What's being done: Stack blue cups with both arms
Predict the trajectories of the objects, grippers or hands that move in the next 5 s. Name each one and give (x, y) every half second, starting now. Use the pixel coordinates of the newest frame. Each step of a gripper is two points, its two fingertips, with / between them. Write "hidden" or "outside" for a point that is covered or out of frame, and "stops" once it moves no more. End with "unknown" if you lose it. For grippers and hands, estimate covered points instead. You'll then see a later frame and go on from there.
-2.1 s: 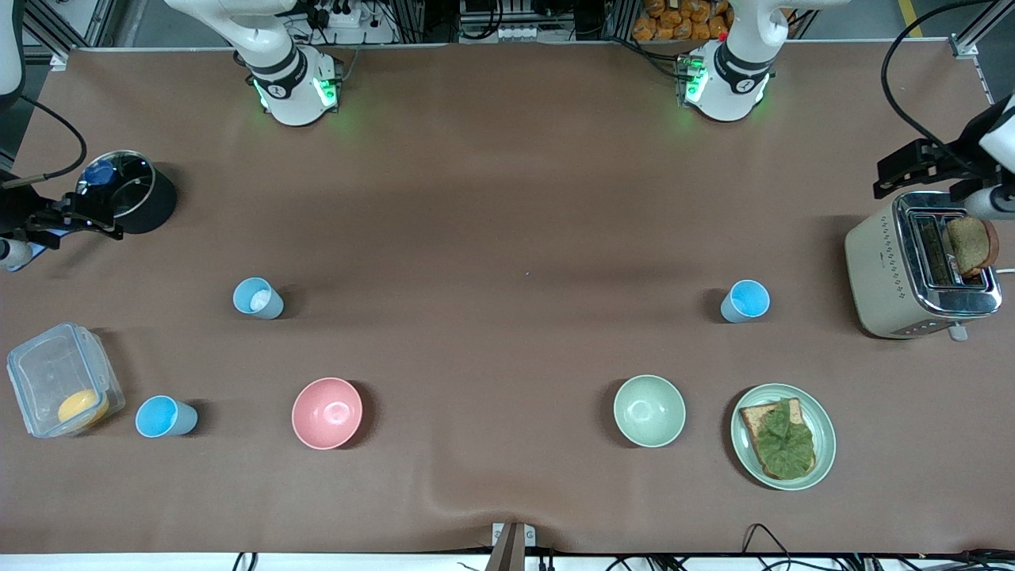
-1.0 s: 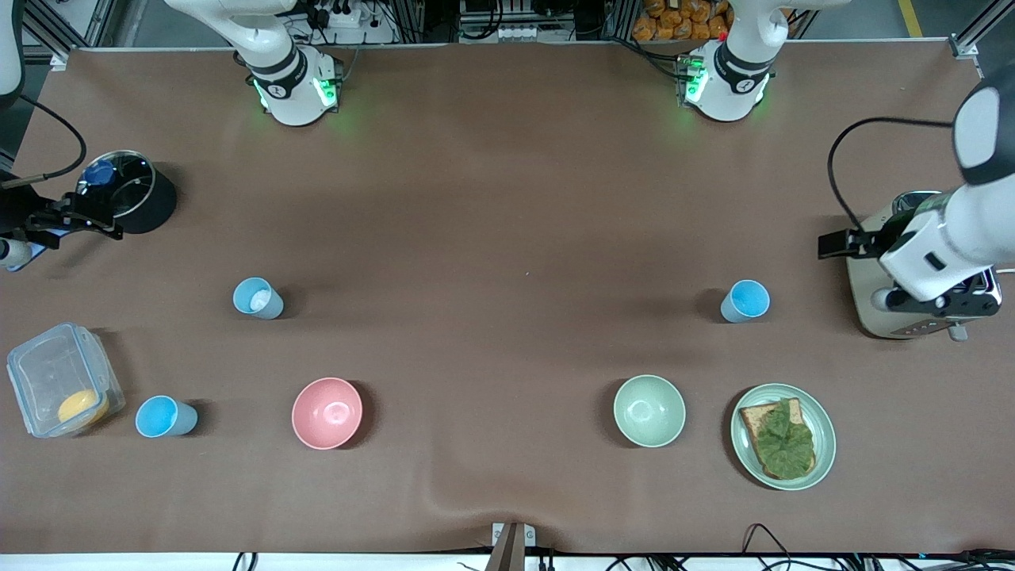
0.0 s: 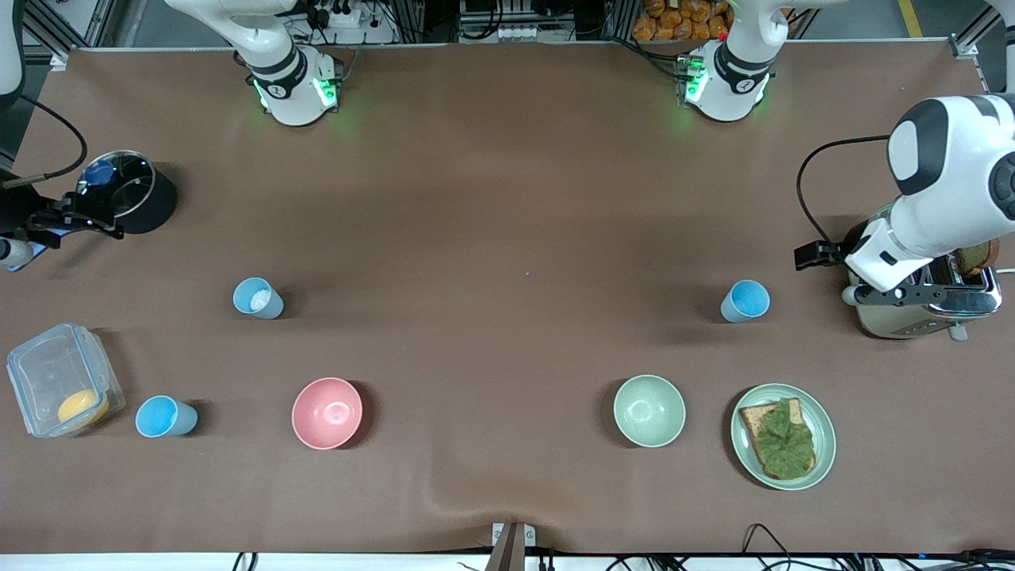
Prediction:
blue cup: (745, 301) (745, 301) (745, 301) (745, 301) (745, 301) (745, 301) (745, 301) (747, 301) (755, 304) (766, 310) (770, 321)
robot's left gripper: (799, 267)/(849, 266) (791, 268)/(840, 268) (782, 269)/(830, 269) (772, 276)/(818, 277) (755, 294)/(799, 296) (747, 297)/(790, 299) (746, 299)/(783, 300) (759, 300)/(765, 300) (767, 306)/(769, 306) (780, 309)/(782, 309) (787, 321)/(789, 321)
robot's right gripper: (61, 242)/(119, 233) (61, 242)/(120, 233) (62, 242)/(120, 233) (60, 239)/(117, 231) (61, 239)/(118, 231) (57, 240)/(115, 231) (55, 240)/(114, 231) (84, 244)/(141, 233) (173, 285)/(223, 274) (212, 297)/(257, 291) (248, 286)/(290, 283)

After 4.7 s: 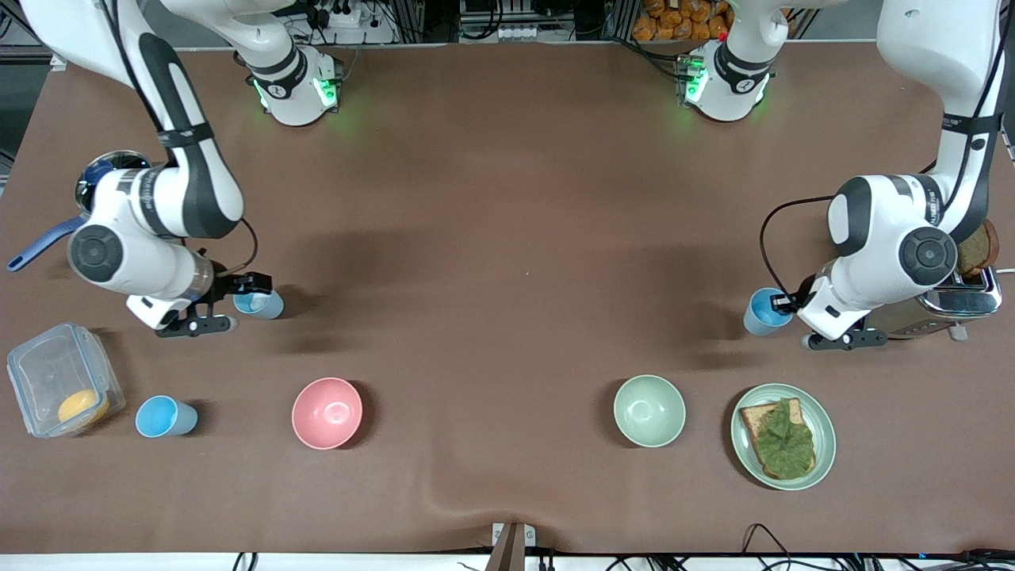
blue cup with white interior patch: (259, 298) (259, 298) (259, 298) (275, 292) (289, 287) hidden hidden hidden hidden (514, 244) (514, 244)
blue cup: (769, 311) (771, 326) (776, 332) (793, 330) (800, 328) (787, 329) (783, 330) (782, 330) (772, 327) (707, 300) (609, 260)
robot's left gripper: (782, 312)/(784, 311) (784, 324)/(786, 324) (789, 331)/(791, 330) (809, 327)/(811, 327) (805, 324)/(807, 323) (801, 325)/(803, 325) (794, 326)/(796, 325) (794, 326)/(796, 325) (790, 326)/(792, 326) (738, 309)/(740, 308) (627, 258)/(629, 258)
robot's right gripper: (222, 294)/(266, 289) (253, 288)/(295, 285) (274, 294)/(289, 293) (275, 293)/(277, 293) (322, 273)/(323, 274) (438, 236)/(440, 236) (507, 234)/(509, 235) (523, 242)/(526, 243) (499, 253)/(532, 264) (379, 252)/(428, 262) (180, 263)/(237, 255)

